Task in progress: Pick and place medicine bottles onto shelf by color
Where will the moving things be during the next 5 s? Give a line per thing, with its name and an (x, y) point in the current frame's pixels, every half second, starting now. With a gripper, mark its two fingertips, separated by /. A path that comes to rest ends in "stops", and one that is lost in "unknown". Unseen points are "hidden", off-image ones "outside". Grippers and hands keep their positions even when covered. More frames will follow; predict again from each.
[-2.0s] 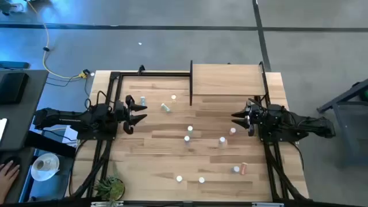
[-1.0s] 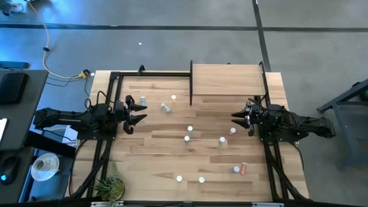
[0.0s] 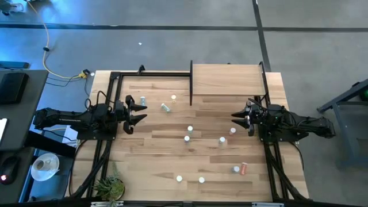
robot's left gripper: (148, 108)/(148, 115) (148, 108)/(148, 115) (148, 108)/(148, 115) (148, 108)/(148, 115) (147, 107)/(147, 114) (142, 96)/(143, 104) (145, 85)/(149, 93) (160, 84)/(163, 92) (165, 90)/(168, 97) (167, 94)/(170, 101) (170, 94)/(172, 101)

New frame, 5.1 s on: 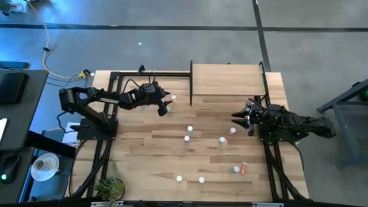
robot's left gripper: (170, 94)/(173, 101) (172, 92)/(175, 99) (172, 93)/(175, 100) (172, 93)/(175, 99) (173, 93)/(175, 100) (172, 93)/(175, 100) (172, 94)/(175, 101) (173, 94)/(176, 101) (174, 95)/(175, 100) (174, 96)/(175, 99) (174, 90)/(176, 93)

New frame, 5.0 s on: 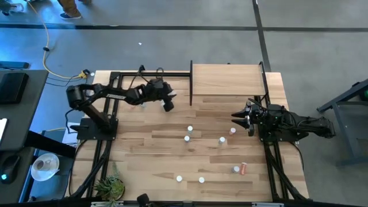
yellow bottle with white cap: (173, 95) (168, 70) (177, 57) (190, 60) (197, 67) (197, 69) (198, 71) (198, 72) hidden hidden (198, 72)
robot's left gripper: (174, 90)/(176, 93) (171, 65)/(173, 68) (180, 53)/(183, 57) (192, 56)/(194, 60) (198, 63)/(200, 67) (197, 67)/(199, 70) (197, 69)/(199, 72) (198, 69)/(199, 72) (199, 67)/(201, 72) (200, 62)/(203, 67) (197, 64)/(199, 70)

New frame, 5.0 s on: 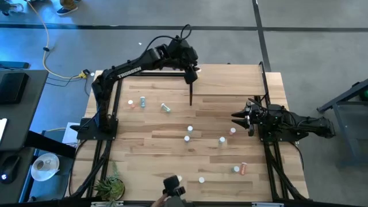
robot's left gripper: (197, 64)/(199, 70) (198, 93)/(198, 100) (188, 107)/(187, 114) (181, 117)/(180, 123) (180, 128)/(178, 134) (180, 130)/(178, 136) (173, 129)/(172, 135) stops
robot's right gripper: (231, 120)/(231, 116) (231, 120)/(231, 116) (231, 120)/(231, 116) (231, 120)/(231, 116) (231, 120)/(231, 115) (231, 118)/(231, 114) (234, 115)/(233, 110) (234, 113)/(233, 109) (234, 112)/(233, 107) (231, 119)/(231, 115) (231, 128)/(233, 125)

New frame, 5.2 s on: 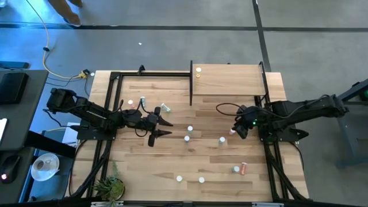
pink bottle with white cap: (232, 132) (232, 132) (232, 132) hidden hidden hidden hidden hidden hidden (227, 102) (232, 84)
robot's right gripper: (232, 129)/(234, 125) (233, 129)/(236, 126) (235, 128)/(238, 124) (233, 130)/(237, 126) (231, 132)/(236, 128) (230, 133)/(235, 128) (231, 132)/(234, 129) (229, 134)/(231, 132) (222, 127)/(224, 125) (225, 101)/(227, 98) (236, 76)/(239, 74)

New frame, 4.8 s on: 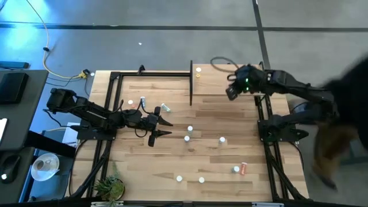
pink bottle with white cap: (232, 84) hidden hidden hidden hidden (214, 73) (214, 73) (214, 73) (214, 73) hidden hidden
robot's right gripper: (230, 84)/(233, 82) (244, 70)/(248, 69) (243, 70)/(246, 70) (233, 67)/(237, 66) (218, 70)/(221, 69) (213, 72)/(216, 71) (213, 73)/(216, 72) (212, 73)/(217, 71) (213, 70)/(218, 67) (211, 78)/(215, 74) (211, 95)/(213, 89)

